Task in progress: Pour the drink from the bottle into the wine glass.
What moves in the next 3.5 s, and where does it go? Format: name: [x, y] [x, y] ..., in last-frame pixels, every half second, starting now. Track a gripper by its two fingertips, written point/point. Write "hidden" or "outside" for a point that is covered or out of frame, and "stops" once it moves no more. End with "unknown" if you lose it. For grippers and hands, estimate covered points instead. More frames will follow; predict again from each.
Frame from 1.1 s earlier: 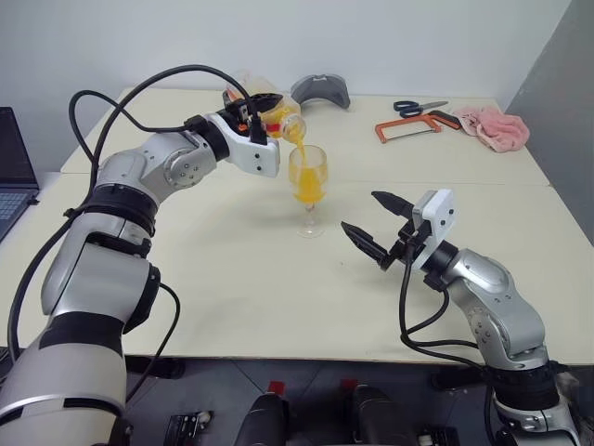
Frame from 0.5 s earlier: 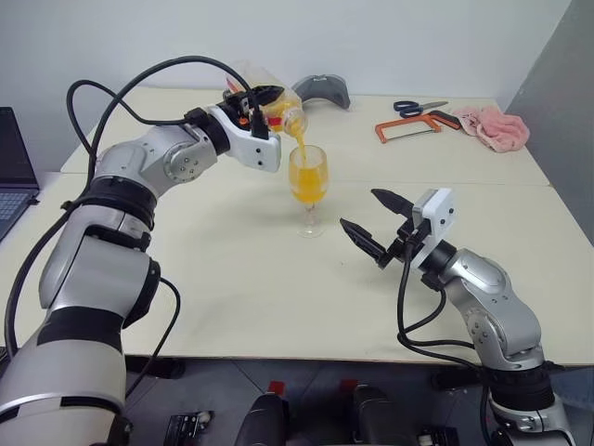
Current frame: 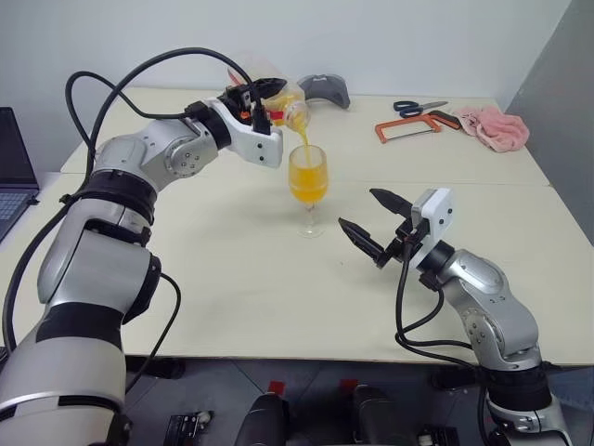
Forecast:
clear plastic juice bottle: [266, 88] [270, 88] [270, 90] [246, 103] [206, 143] [173, 190] stops
left gripper: [287, 82]/[267, 107] [291, 83]/[271, 108] [289, 79]/[271, 107] [263, 94]/[233, 103] [219, 136]/[180, 133] [184, 179]/[144, 179] [193, 197]/[147, 193] [187, 222]/[142, 218]
right gripper: [369, 190]/[338, 218] [367, 191]/[336, 220] [367, 191]/[336, 220] [362, 191]/[332, 224] [337, 197]/[311, 237] [309, 207]/[288, 252] [320, 216]/[297, 256] [368, 220]/[335, 241]

